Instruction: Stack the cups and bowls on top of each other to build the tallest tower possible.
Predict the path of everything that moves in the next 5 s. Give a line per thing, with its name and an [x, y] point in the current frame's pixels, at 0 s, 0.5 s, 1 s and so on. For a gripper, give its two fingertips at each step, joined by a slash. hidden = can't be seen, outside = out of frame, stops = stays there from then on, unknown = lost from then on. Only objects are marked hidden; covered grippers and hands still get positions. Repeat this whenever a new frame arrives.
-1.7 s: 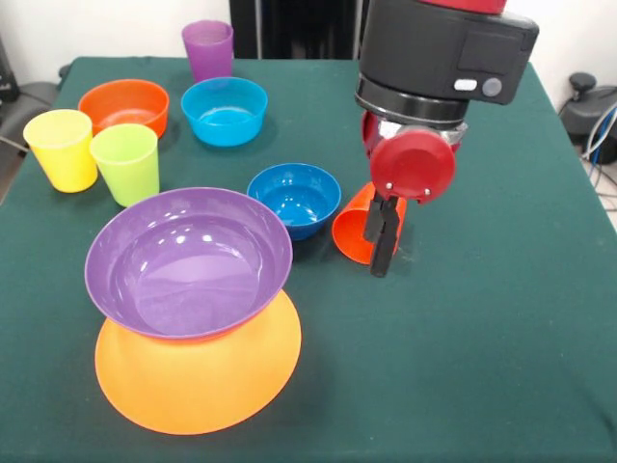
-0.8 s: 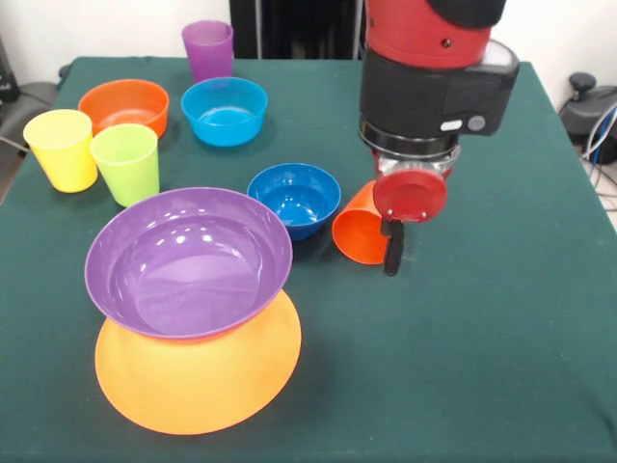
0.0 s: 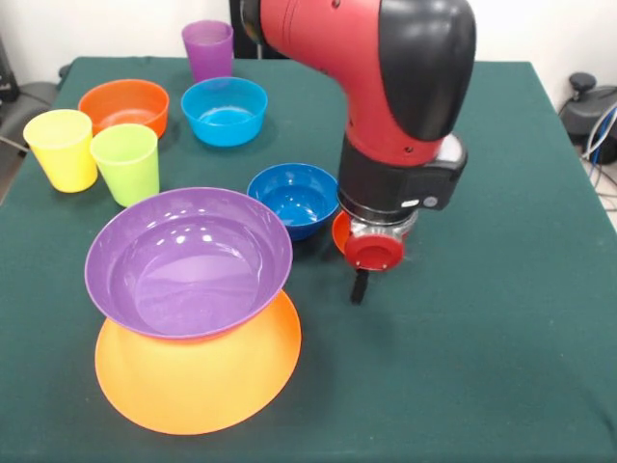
orange cup: [369, 222] [369, 222] [370, 222] [373, 222] [375, 222] [378, 223] [381, 224] [384, 225] stops
gripper: [367, 287]/[366, 258] [348, 296]/[348, 268] [322, 291]/[325, 263] [322, 256]/[327, 229] [331, 240]/[336, 213] [334, 226]/[340, 197] [319, 167]/[326, 135] [315, 165]/[321, 132] [324, 169]/[329, 136] [338, 193]/[341, 159] [353, 219]/[355, 185]

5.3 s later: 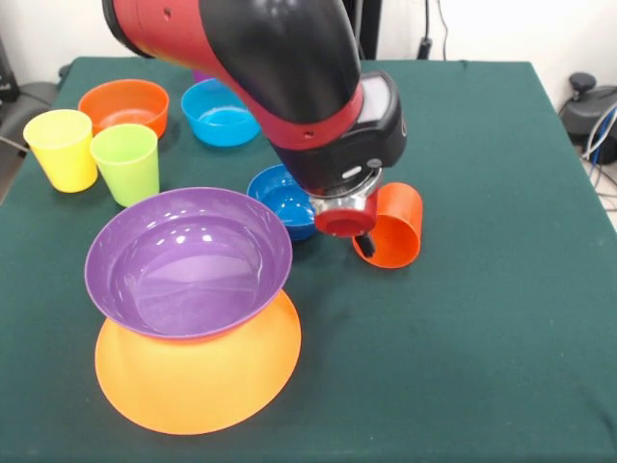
gripper: [368, 251]/[369, 217] [378, 257]/[378, 224] [373, 245]/[374, 211] [367, 234]/[369, 200] [391, 218]/[392, 184] [408, 211]/[408, 178] [406, 223]/[408, 191] [395, 218]/[398, 185] [370, 212]/[375, 179] [370, 210]/[374, 178] [361, 215]/[366, 183]

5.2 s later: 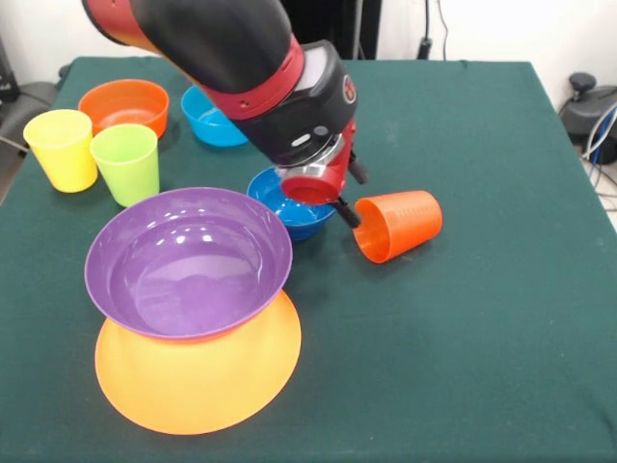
orange cup: [395, 226] [395, 226] [396, 225] [407, 212] [441, 206] [439, 211] [424, 202] [376, 244] [342, 256] stops
gripper: [357, 218]/[362, 186] [332, 230]/[339, 199] [353, 217]/[360, 188] [391, 193]/[394, 164] [401, 187]/[401, 187] [405, 195]/[405, 195] [411, 176]/[411, 176] [414, 129]/[414, 129] [359, 112]/[359, 112] [325, 117]/[315, 93] [323, 124]/[313, 101]

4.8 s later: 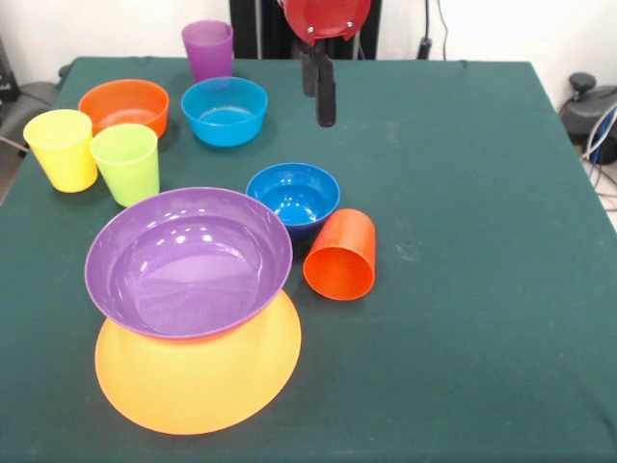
orange cup: [340, 256] [340, 256] [340, 256] [340, 256] [340, 256] [340, 256] [340, 256] [350, 248] [355, 245] stops
large purple bowl: [189, 263] [189, 263] [189, 263] [189, 263] [189, 263] [189, 263] [179, 266] [144, 281] [133, 286] stops
small dark blue bowl: [293, 200] [293, 200] [293, 200] [293, 200] [293, 200] [293, 200] [293, 200] [292, 199] [283, 195] stops
gripper: [323, 119]/[312, 96] [328, 132]/[317, 109] [339, 198]/[333, 170] [320, 268]/[321, 238] [294, 225]/[298, 195] [304, 165]/[308, 133] [291, 218]/[299, 187] [300, 262]/[308, 232] [314, 256]/[322, 227] [315, 249]/[322, 219] [313, 248]/[320, 218]

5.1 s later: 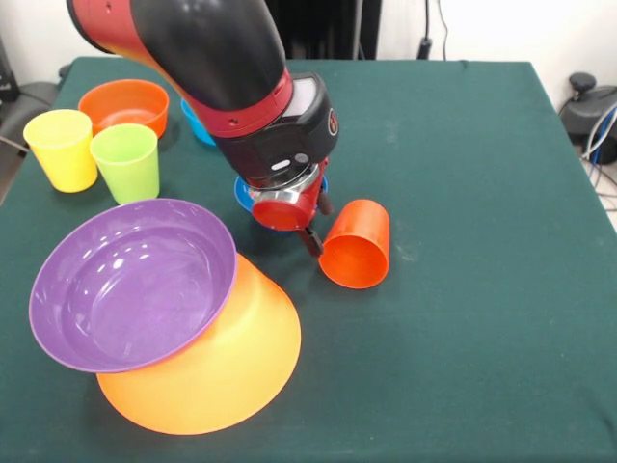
orange cup: [356, 245] [356, 245] [356, 245] [356, 245] [354, 236] [345, 236] stops
gripper: [315, 249]/[323, 218] [324, 251]/[331, 220] [331, 254]/[338, 223] [338, 252]/[344, 221] [344, 222]/[350, 190] [343, 195]/[348, 163] [345, 192]/[351, 161] [338, 202]/[344, 170] [322, 205]/[330, 174] [294, 207]/[304, 176] [271, 226]/[284, 197]

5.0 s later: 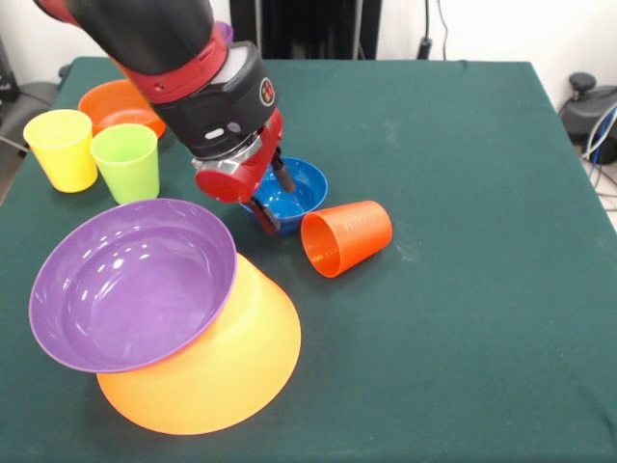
orange cup: [345, 237] [345, 237] [362, 242] [366, 247] [365, 246] [367, 246] [382, 247] [389, 260] [407, 267] [482, 232] [512, 184]
gripper: [271, 226]/[284, 196] [288, 248]/[300, 220] [309, 244]/[319, 215] [320, 232]/[329, 201] [329, 238]/[337, 208] [353, 244]/[360, 213] [373, 235]/[376, 217] [365, 241]/[365, 241] [392, 242]/[392, 242] [453, 216]/[453, 216] [489, 169]/[489, 169]

